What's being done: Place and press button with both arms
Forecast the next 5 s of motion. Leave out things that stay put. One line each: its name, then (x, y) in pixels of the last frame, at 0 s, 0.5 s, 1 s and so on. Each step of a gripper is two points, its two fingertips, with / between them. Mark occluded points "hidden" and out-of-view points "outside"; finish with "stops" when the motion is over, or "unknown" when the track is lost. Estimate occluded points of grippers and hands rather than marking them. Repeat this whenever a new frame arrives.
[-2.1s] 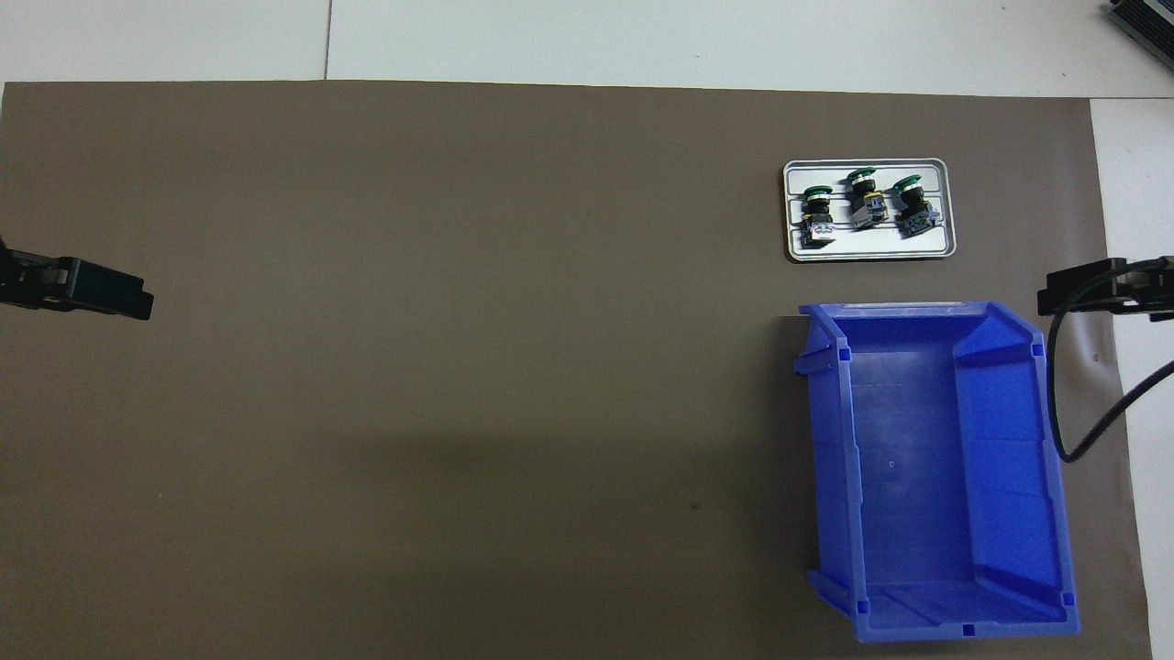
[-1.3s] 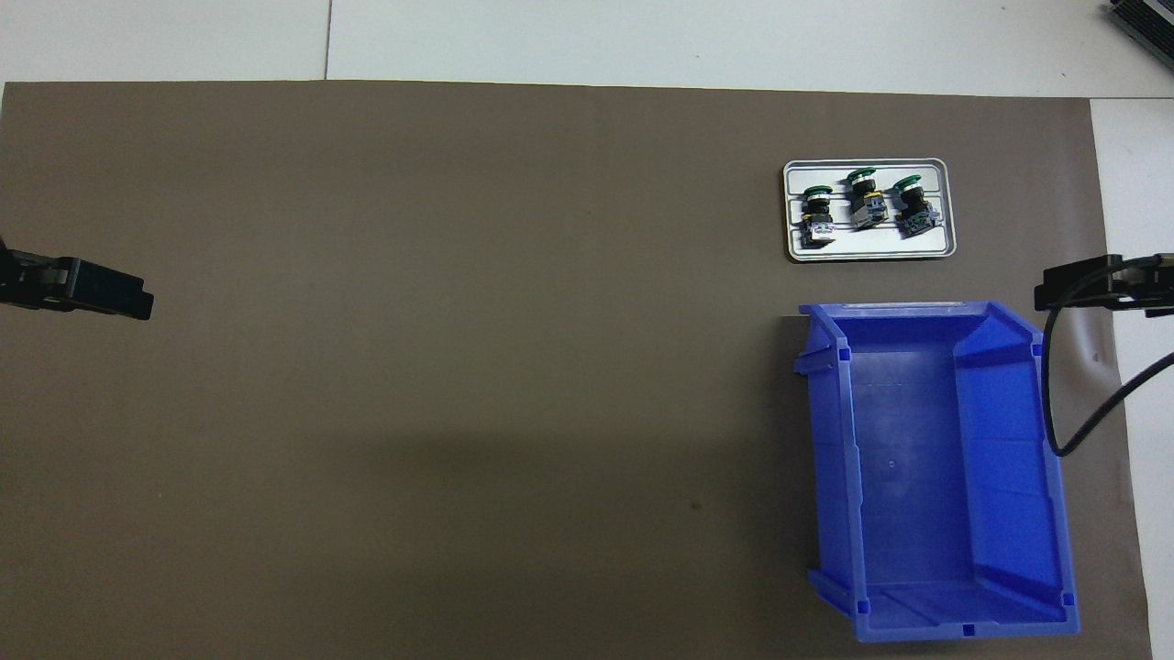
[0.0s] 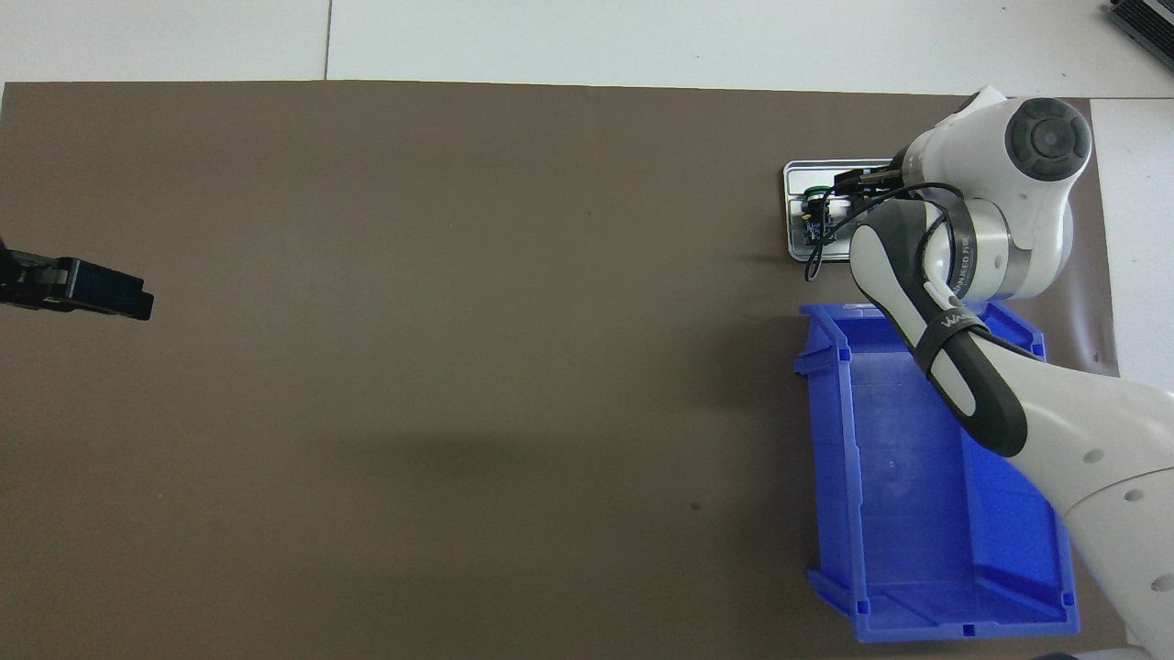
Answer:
green push button switch: (866, 198) (866, 198) hidden hidden hidden hidden hidden hidden hidden hidden (561, 358)
robot's left gripper: (139, 304)/(34, 295) (139, 304)/(34, 295) (139, 304)/(34, 295) (139, 304)/(34, 295) (139, 304)/(34, 295) (139, 304)/(34, 295) (139, 304)/(34, 295) (139, 304)/(34, 295) (140, 305)/(35, 296) (146, 304)/(51, 281) (233, 322)/(164, 264)
robot's right gripper: (910, 184)/(846, 189) (902, 203)/(842, 210) (882, 204)/(860, 206) (888, 160)/(866, 151) (744, 197)/(733, 174) (599, 297)/(602, 272) (545, 350)/(549, 328) (544, 365)/(547, 342) (570, 361)/(566, 296) (743, 301)/(706, 228) (1009, 258)/(928, 215)

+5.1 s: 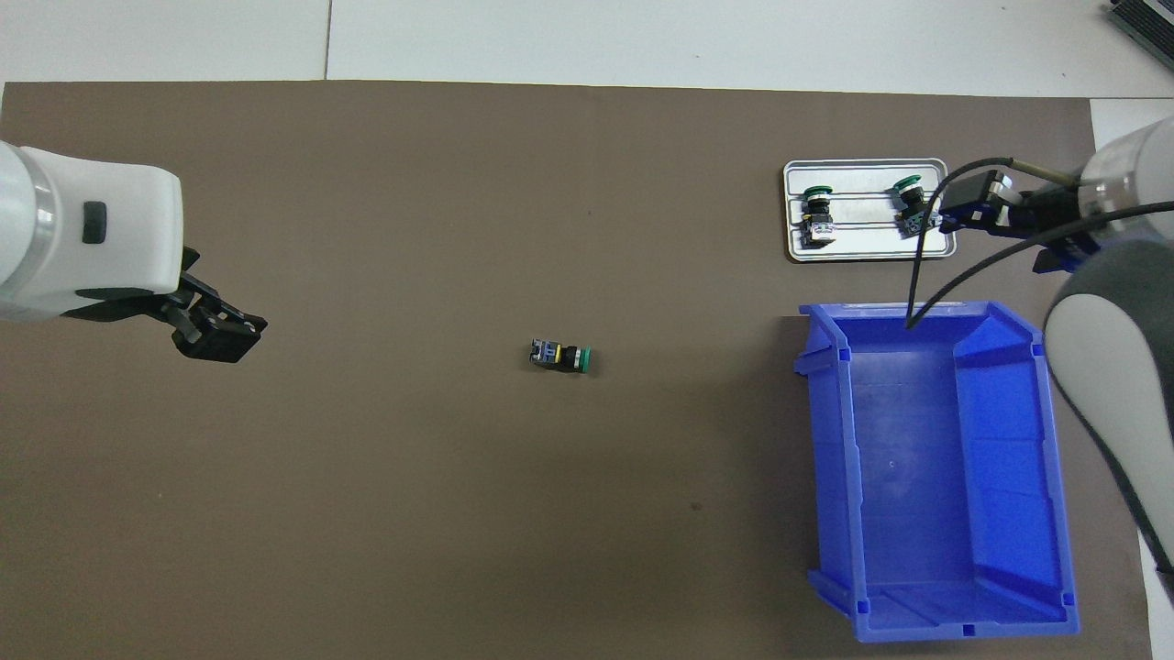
robot's left gripper: (252, 324)/(188, 261) (321, 350)/(296, 268) (428, 356)/(419, 285) (496, 363)/(487, 301) (565, 391)/(552, 336) (587, 393)/(574, 343) (593, 385)/(578, 335) (590, 380)/(577, 333) (584, 368)/(576, 340) (549, 336)/(539, 310) (473, 317)/(462, 291)
robot's right gripper: (1038, 260)/(951, 225) outside/(1074, 284) (1148, 300)/(1046, 290) (1151, 303)/(1047, 294) (1152, 303)/(1048, 294) (1158, 308)/(1056, 295) stops

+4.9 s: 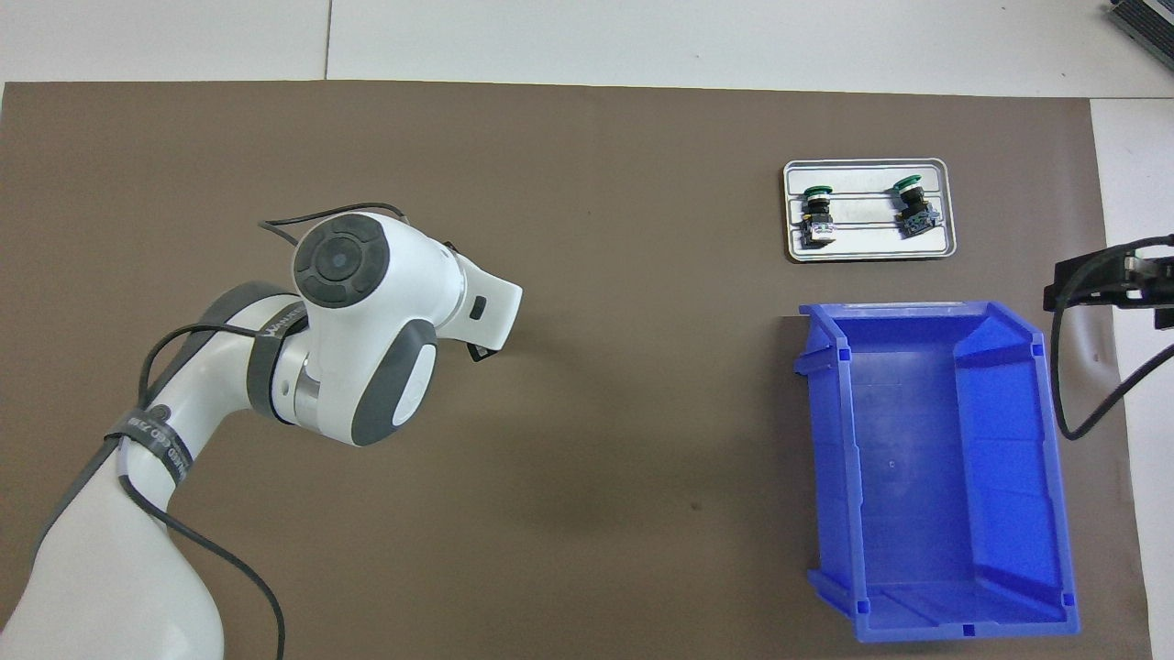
green push button switch: hidden (427, 292) (426, 287) (456, 311) (472, 335) (457, 343) (441, 339) stops
robot's left gripper: (493, 320)/(481, 294) (439, 303)/(427, 279) (430, 294)/(418, 270) (469, 320)/(458, 295) (486, 343)/(477, 317) (466, 352)/(455, 327) (447, 345)/(434, 319) (436, 360)/(409, 305) (393, 354)/(366, 292) (370, 350)/(340, 291) (402, 330)/(356, 289)

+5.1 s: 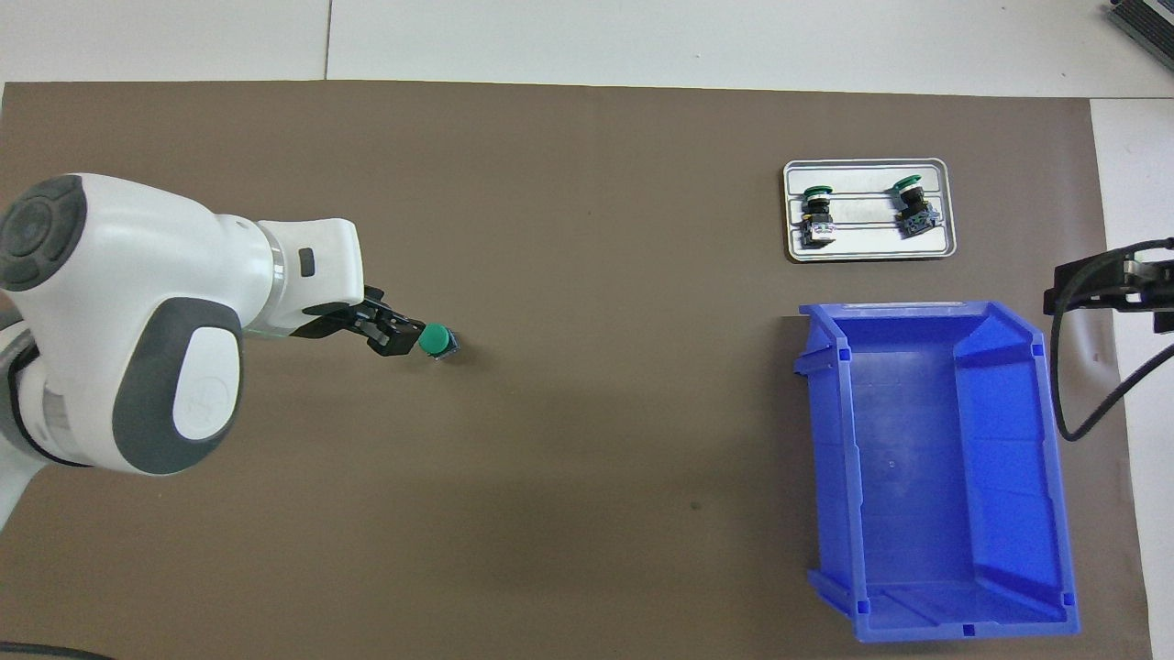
robot's left gripper: (420, 328)/(381, 299) (440, 332)/(440, 332) (443, 349)/(442, 349) (446, 349)/(446, 348) (417, 332)/(416, 332) (328, 303)/(293, 295) (203, 283)/(119, 276) (107, 280)/(5, 274) (90, 303)/outside (97, 312)/outside (97, 313)/outside

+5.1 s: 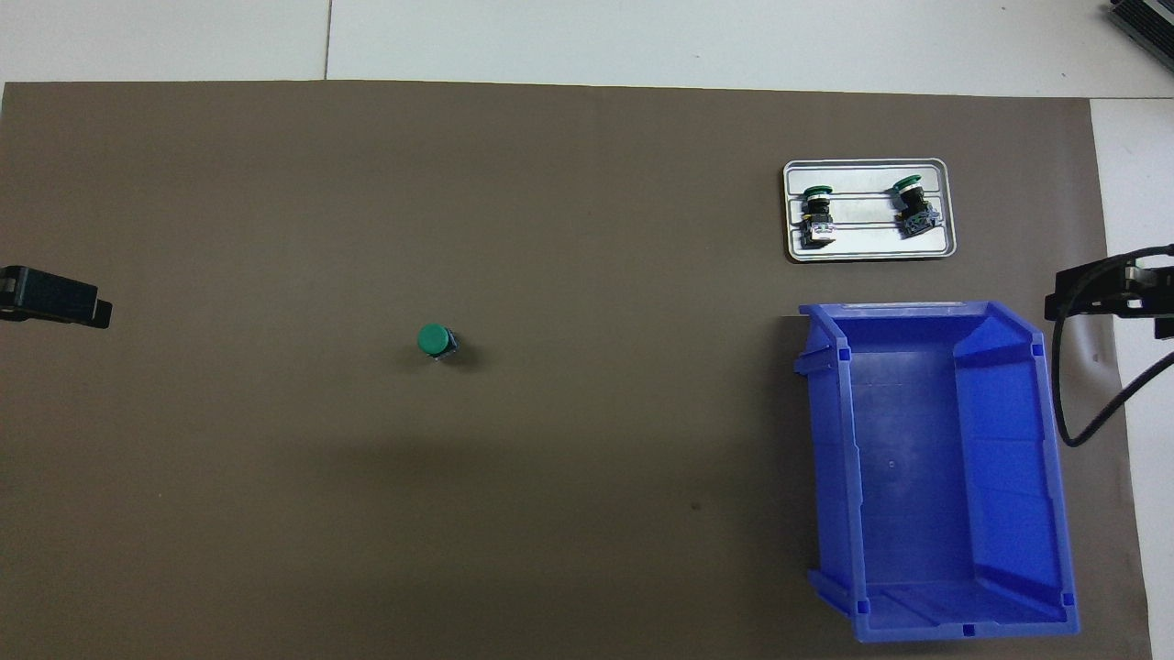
green push button switch: (437, 341) (437, 341) (437, 341) (437, 341) hidden hidden hidden hidden hidden (939, 317) (945, 359)
robot's right gripper: (1157, 326)/(1054, 308) (991, 289)/(894, 274) (627, 282)/(548, 275) (481, 320)/(412, 328) (467, 308)/(399, 326) (467, 319)/(404, 338) (448, 325)/(425, 332) (454, 323)/(432, 329) (621, 208)/(595, 214) (906, 279)/(878, 285) (963, 361)/(939, 364)

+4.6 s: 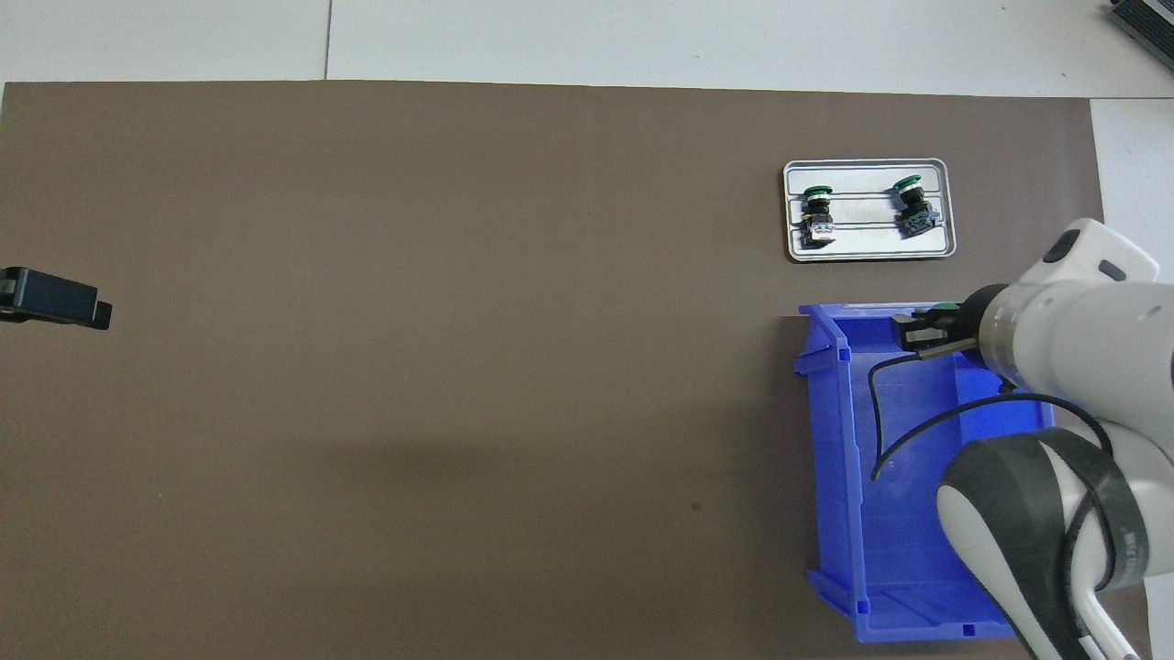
green push button switch: (939, 317) (947, 375) (933, 390) (915, 397) (904, 402) stops
robot's right gripper: (941, 311)/(914, 316) (954, 373)/(930, 375) (928, 387)/(906, 389) (942, 387)/(887, 391) (1014, 358)/(937, 358) (1131, 339)/(1035, 331) outside/(1083, 297) outside/(1070, 297) outside/(1074, 297) (1166, 304)/(1062, 301) (1155, 308)/(1051, 303)

